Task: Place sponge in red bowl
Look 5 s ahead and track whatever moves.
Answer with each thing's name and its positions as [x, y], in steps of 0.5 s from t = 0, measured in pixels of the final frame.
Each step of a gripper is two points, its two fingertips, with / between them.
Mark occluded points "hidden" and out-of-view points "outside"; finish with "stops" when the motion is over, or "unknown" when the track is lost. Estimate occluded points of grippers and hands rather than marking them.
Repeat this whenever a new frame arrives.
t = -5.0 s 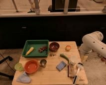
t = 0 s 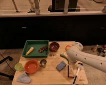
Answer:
robot's right gripper: [74, 68]/[67, 57] [73, 69]/[67, 58] [73, 70]/[66, 59] [73, 71]/[66, 60] [72, 72]/[66, 61] [72, 72]/[65, 61] [69, 72]/[61, 61] [68, 71]/[60, 61] [66, 70]/[59, 60] [65, 69]/[58, 59] [65, 70]/[57, 61]

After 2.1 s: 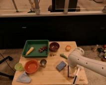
robot's right gripper: [72, 72]/[65, 61] [72, 72]/[65, 61] [68, 71]/[61, 61] [67, 71]/[60, 61] [66, 70]/[59, 60] [65, 69]/[58, 59] [65, 71]/[57, 61] [64, 70]/[58, 62] [61, 68]/[58, 64] [60, 64]/[59, 63] [63, 67]/[59, 61]

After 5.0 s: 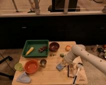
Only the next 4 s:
blue sponge: [61, 66] [61, 66] [61, 66] [61, 66] [61, 66] [61, 66] [60, 67] [60, 67] [59, 68]
robot's right gripper: [63, 67]/[59, 61] [65, 69]/[58, 59] [66, 69]/[58, 60] [66, 70]/[58, 60] [65, 69]/[58, 60] [65, 69]/[60, 62] [62, 66]/[61, 65] [61, 66]/[61, 65] [60, 66]/[60, 65]

